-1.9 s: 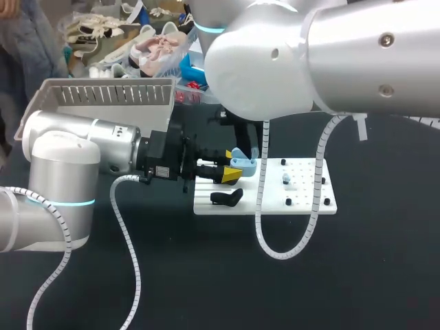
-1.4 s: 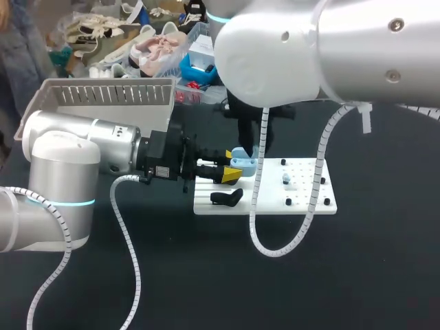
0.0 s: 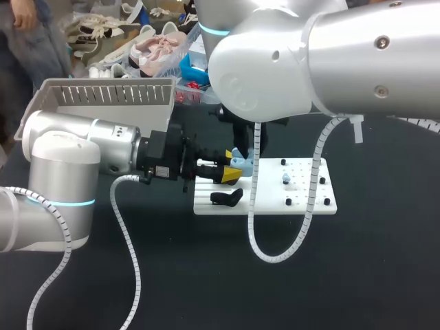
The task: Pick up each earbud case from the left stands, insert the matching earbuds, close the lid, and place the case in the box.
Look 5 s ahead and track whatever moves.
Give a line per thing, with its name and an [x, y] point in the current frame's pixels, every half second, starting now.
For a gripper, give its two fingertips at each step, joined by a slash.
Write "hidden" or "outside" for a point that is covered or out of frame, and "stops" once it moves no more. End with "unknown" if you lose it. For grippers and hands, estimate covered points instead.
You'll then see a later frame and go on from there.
robot's right gripper: [251, 157]/[258, 159] [251, 160]/[258, 161] [252, 162]/[259, 163] [251, 163]/[258, 164] [247, 161]/[261, 163] [240, 155]/[260, 159] [259, 138]/[280, 145] [287, 149]/[309, 156] [301, 163]/[318, 169] [291, 172]/[309, 178] [280, 175]/[299, 181]

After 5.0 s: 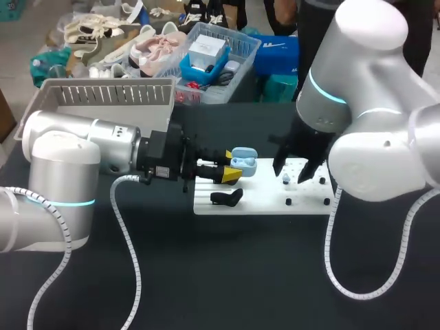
light blue earbud: [286, 178] [286, 178] [286, 178] [286, 178] [286, 178] [285, 176] [294, 164] [297, 147] [281, 145] [260, 146] [256, 142]
robot's right gripper: [280, 175]/[299, 181] [278, 177]/[295, 183] [280, 178]/[294, 184] [282, 179]/[293, 184] [283, 180]/[291, 183] [283, 179]/[289, 181] [291, 168]/[297, 171] [297, 147]/[304, 150] [283, 145]/[289, 147] [257, 149]/[264, 150] [254, 145]/[260, 146]

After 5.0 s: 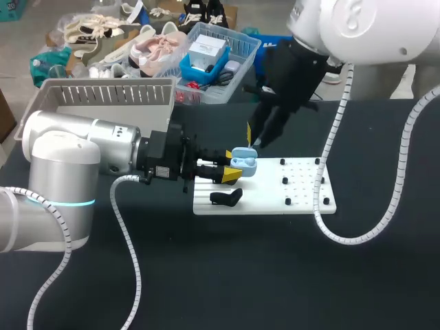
light blue earbud: [256, 142] [244, 148] [243, 151] [241, 154] [241, 155] [240, 157] [239, 160] stops
robot's right gripper: [254, 145]/[260, 146] [242, 150]/[249, 151] [237, 153]/[243, 153] [238, 155]/[245, 156] [239, 157]/[245, 158] [237, 157]/[243, 157] [238, 159]/[245, 160] [233, 156]/[245, 157] [234, 138]/[272, 144] [249, 138]/[291, 149] [249, 149]/[291, 159]

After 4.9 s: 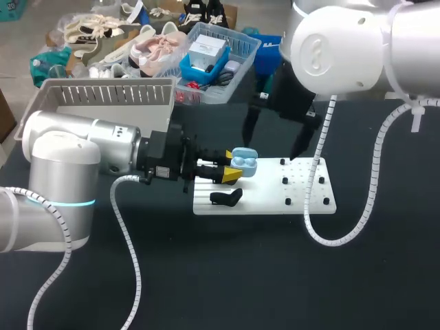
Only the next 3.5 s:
light blue earbud case: [244, 162] [232, 151] [220, 141] [196, 130] [156, 119] [123, 113] [119, 123] [115, 131]
robot's left gripper: [242, 164]/[241, 173] [242, 164]/[241, 173] [234, 151]/[234, 160] [195, 126]/[196, 135] [153, 116]/[156, 123] [120, 112]/[126, 116] [123, 110]/[130, 114] [136, 99]/[154, 113]
robot's right gripper: [249, 148]/[291, 158] [248, 146]/[291, 155] [272, 139]/[313, 153] [279, 142]/[319, 158] stops

